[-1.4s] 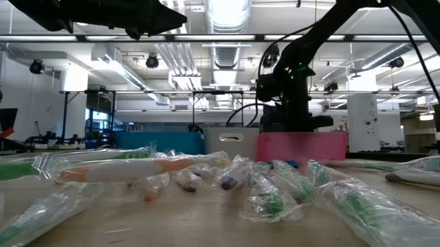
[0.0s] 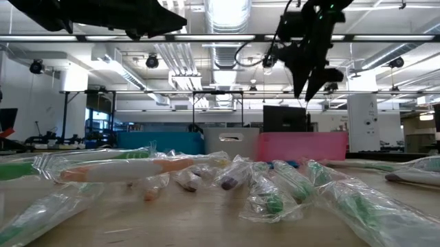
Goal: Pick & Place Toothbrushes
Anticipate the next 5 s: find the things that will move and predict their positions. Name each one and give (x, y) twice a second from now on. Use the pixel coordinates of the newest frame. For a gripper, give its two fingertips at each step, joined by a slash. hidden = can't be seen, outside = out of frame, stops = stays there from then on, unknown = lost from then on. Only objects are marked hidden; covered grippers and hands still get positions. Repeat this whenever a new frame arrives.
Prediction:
robot's left gripper: (181, 26)/(185, 23) (181, 27)/(185, 23) (181, 28)/(185, 25) (181, 28)/(185, 25) (181, 28)/(185, 25) (181, 30)/(185, 26) (181, 34)/(185, 29) (180, 39)/(184, 35) (180, 41)/(184, 36) stops
robot's right gripper: (297, 97)/(306, 101) (310, 59)/(315, 64) (339, 33)/(341, 39) outside outside outside outside outside outside outside outside

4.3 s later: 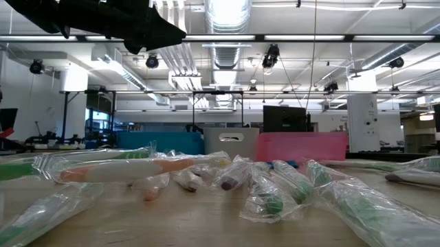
wrapped orange toothbrush: hidden hidden hidden hidden hidden hidden hidden (410, 143) (389, 145) (378, 150) (384, 156)
wrapped purple toothbrush: (419, 178) (419, 178) (419, 178) (419, 178) (419, 178) (419, 178) (419, 178) (418, 178) (407, 179) (400, 179) (399, 179)
robot's right gripper: outside outside outside outside outside outside outside outside (395, 115)/(394, 115) (415, 134)/(414, 134) (421, 149)/(415, 148)

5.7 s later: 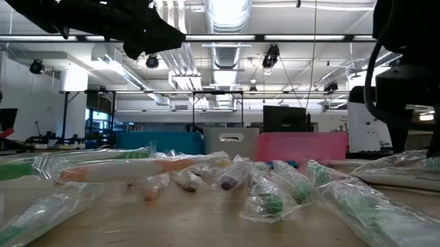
wrapped orange toothbrush: (393, 165) (392, 164) (382, 155) (342, 111) (254, 28) (240, 30) (230, 53) (222, 79) (222, 103) (224, 118) (228, 128)
robot's right gripper: (429, 164)/(400, 155) (418, 165)/(416, 164) (412, 156)/(409, 155) (374, 122)/(371, 122) (281, 50)/(281, 50) (253, 43)/(253, 43) (241, 59)/(242, 59) (232, 91)/(233, 91) (233, 113)/(234, 114) (241, 127)/(242, 128) (244, 133)/(245, 134)

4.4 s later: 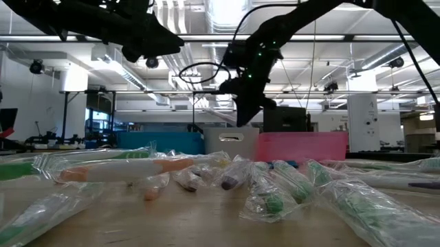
wrapped orange toothbrush: (223, 117) (227, 126) (231, 135) hidden hidden hidden hidden hidden hidden hidden hidden
grey plastic bin: (231, 145) (234, 144) (236, 144) (239, 144) stops
pink plastic bin: (302, 148) (305, 148) (308, 148) (311, 148) stops
robot's left gripper: (178, 50)/(182, 44) (178, 50)/(182, 44) (178, 50)/(182, 44) (178, 53)/(182, 47) (179, 46)/(183, 40) outside outside (165, 5)/outside (183, 53)/(157, 73) (118, 40)/(78, 64) (57, 97)/(26, 112)
robot's right gripper: (240, 127)/(240, 127) (243, 130)/(244, 131) (246, 142)/(247, 142) (244, 142)/(249, 143) (240, 123)/(250, 127) (243, 69)/(252, 77) (258, 46)/(263, 53) (261, 53)/(264, 55) (262, 54)/(263, 55) (259, 52)/(261, 53) (257, 50)/(259, 52)

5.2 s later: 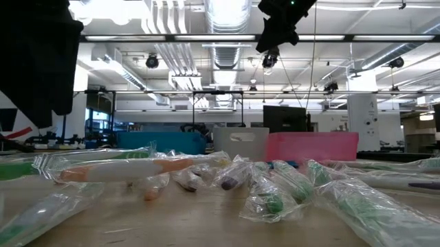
wrapped green toothbrush: (74, 161) (74, 161) (74, 161) (74, 161) (74, 161) (72, 149) (87, 42) (111, 14) (135, 10) (156, 16) (157, 64)
robot's left gripper: (63, 109)/(45, 122) (86, 120)/(79, 132) (81, 154)/(73, 163) (80, 165)/(71, 172) (82, 165)/(75, 171) (85, 156)/(83, 157) (95, 58)/(92, 62) outside outside (177, 25)/(179, 25) (174, 77)/(176, 76)
robot's right gripper: (257, 50)/(259, 52) (258, 52)/(262, 55) (258, 52)/(263, 56) (258, 52)/(263, 56) (259, 53)/(262, 55) (261, 55)/(263, 56) (262, 57)/(264, 59) (264, 63)/(267, 65) (265, 64)/(268, 65) (265, 50)/(267, 50) (271, 28)/(272, 27)

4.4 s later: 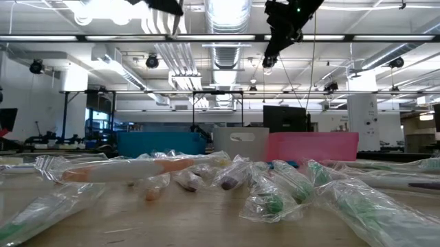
wrapped green toothbrush: (155, 7) (157, 55) (158, 102) (154, 125) (156, 131) hidden hidden hidden hidden hidden hidden
robot's left gripper: (179, 15)/(180, 14) (173, 67)/(175, 67) (166, 111)/(168, 111) (152, 125)/(154, 125) (148, 138)/(150, 138) (146, 143)/(150, 143) (146, 143)/(150, 143) (143, 143)/(150, 143) (147, 138)/(157, 138) (168, 120)/(176, 116) (180, 96)/(187, 94)
robot's right gripper: (266, 56)/(268, 56) (271, 31)/(272, 31) (271, 27)/(273, 27) (271, 27)/(273, 27) (271, 28)/(273, 27) (272, 28)/(273, 27) (271, 29)/(273, 29) (271, 29)/(273, 29) (271, 30)/(273, 29) (273, 31)/(274, 31) (276, 35)/(276, 34)

